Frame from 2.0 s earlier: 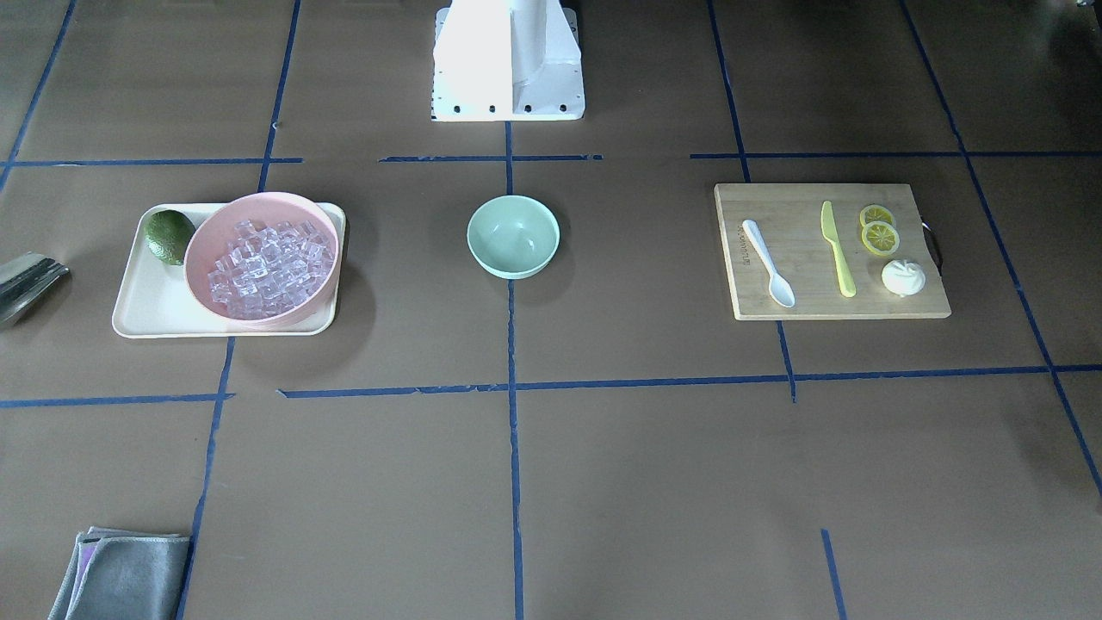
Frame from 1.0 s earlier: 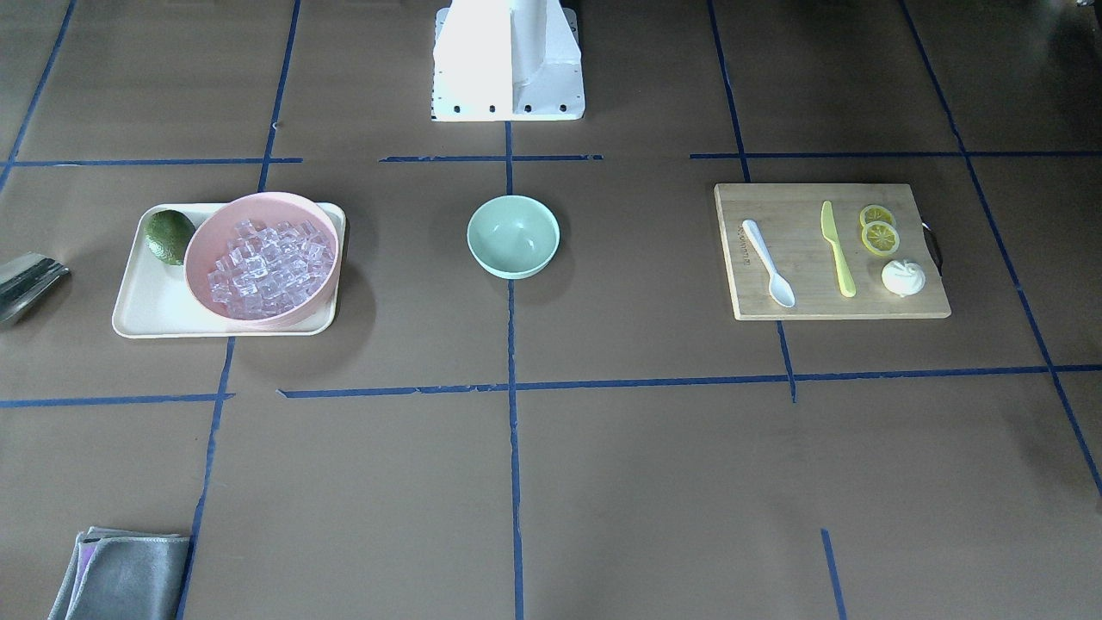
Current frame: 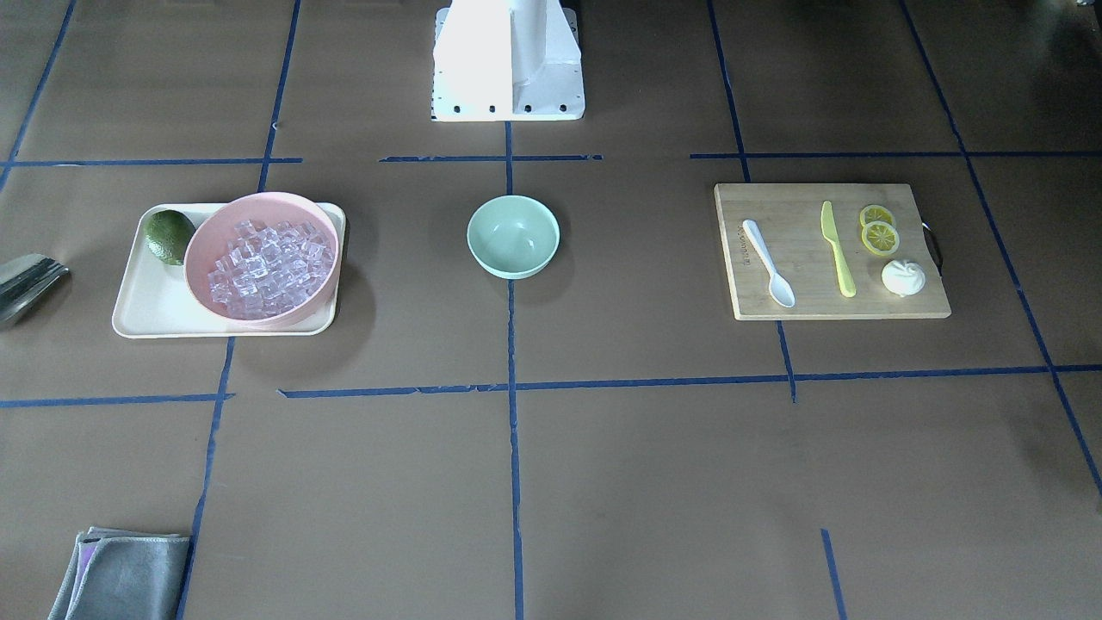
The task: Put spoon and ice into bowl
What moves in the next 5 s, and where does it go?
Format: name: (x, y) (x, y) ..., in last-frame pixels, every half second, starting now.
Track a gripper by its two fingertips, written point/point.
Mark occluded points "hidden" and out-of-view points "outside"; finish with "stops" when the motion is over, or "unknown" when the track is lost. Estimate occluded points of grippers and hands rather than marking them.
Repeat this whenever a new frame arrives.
white plastic spoon: (768, 265) (768, 265) (768, 265) (768, 265) (768, 265) (768, 265) (768, 265) (769, 264) (769, 264) (767, 258) (743, 239)
robot's left gripper: outside outside/(1095, 218) (1050, 229)/(984, 228) (936, 224)/(876, 238) (842, 237)/(787, 253) (816, 251)/(763, 267) (803, 263)/(753, 278) (800, 265)/(757, 278) (792, 268)/(763, 277) (780, 270)/(772, 273) (768, 239)/(760, 242)

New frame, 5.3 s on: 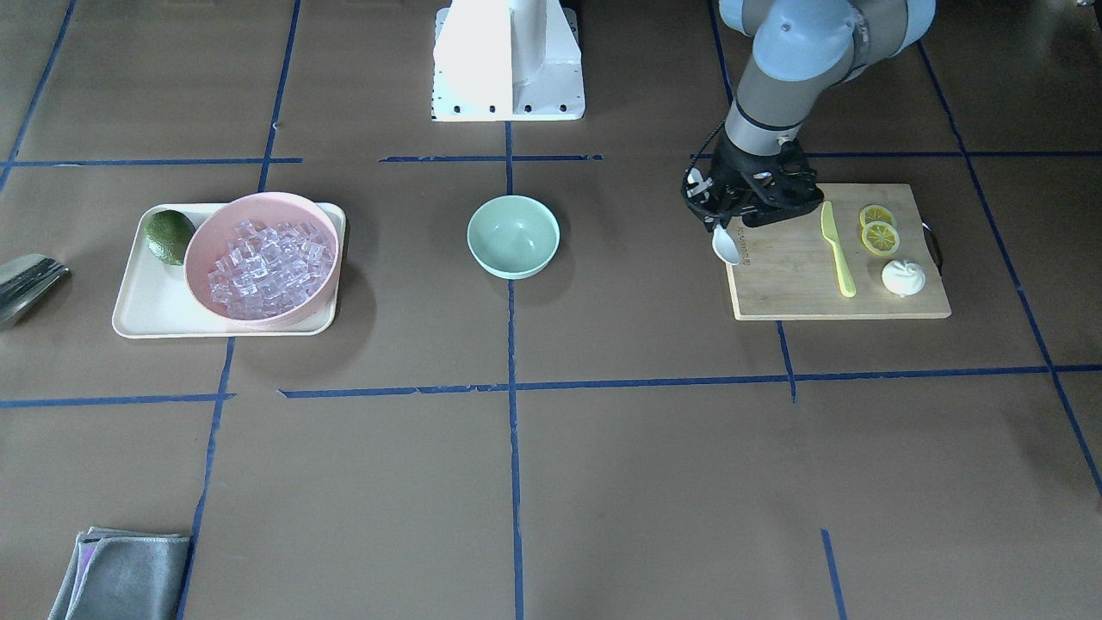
white plastic spoon: (715, 220) (640, 220) (566, 220) (507, 221) stops
robot's left gripper: (723, 228)/(714, 230) (600, 210)/(590, 211) (522, 214)/(512, 214) (520, 227)/(509, 228) (556, 212)/(501, 215) (604, 211)/(540, 211) (713, 211)/(645, 208) (793, 211)/(722, 208) (878, 208)/(804, 201) (910, 209)/(834, 201) (919, 208)/(843, 201)
robot's right gripper: outside outside outside outside outside (100, 228)/(30, 236) (244, 235)/(172, 241) (282, 241)/(211, 249) (281, 249)/(212, 263) (283, 256)/(226, 268) (278, 261)/(237, 269)

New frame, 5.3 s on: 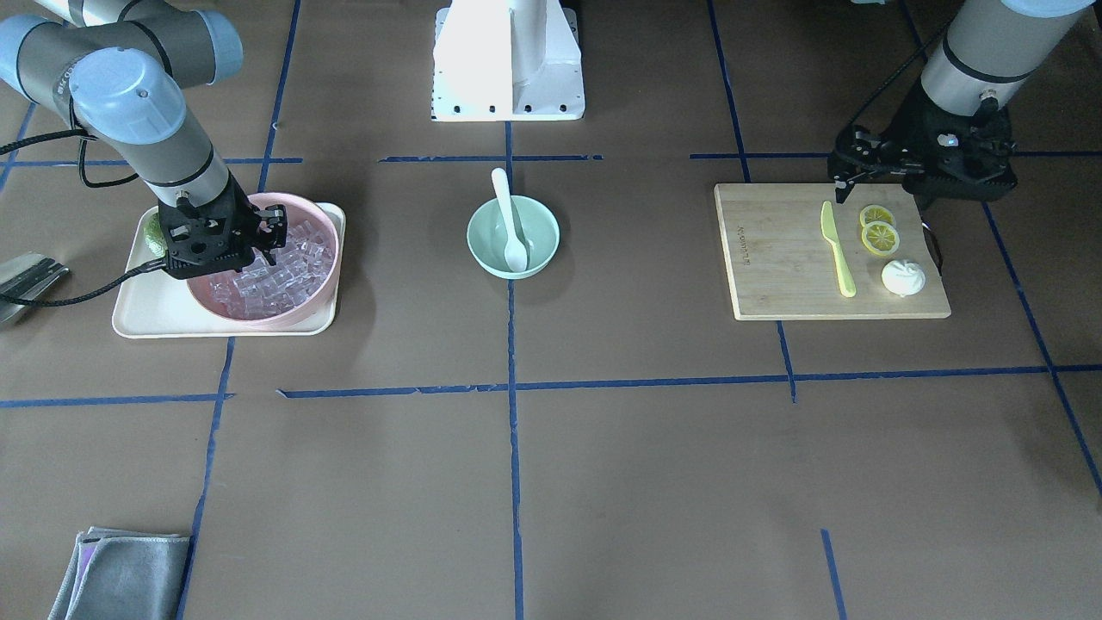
clear ice cube: (269, 258) (316, 241) (363, 224) (410, 206) (447, 216) (484, 229) (521, 241) stops
robot's left gripper: (921, 207)/(845, 201) (925, 204)/(848, 197) (1004, 200)/(923, 190) outside/(1058, 189) outside/(1091, 182) outside/(1100, 179) outside outside outside outside outside
robot's right gripper: (274, 263)/(243, 269) (267, 258)/(249, 262) (297, 237)/(279, 241) (413, 203)/(396, 205) (480, 199)/(463, 201) (516, 210)/(500, 213) (535, 203)/(487, 211) (487, 208)/(419, 217) (342, 220)/(266, 236) (108, 249)/(19, 271) outside

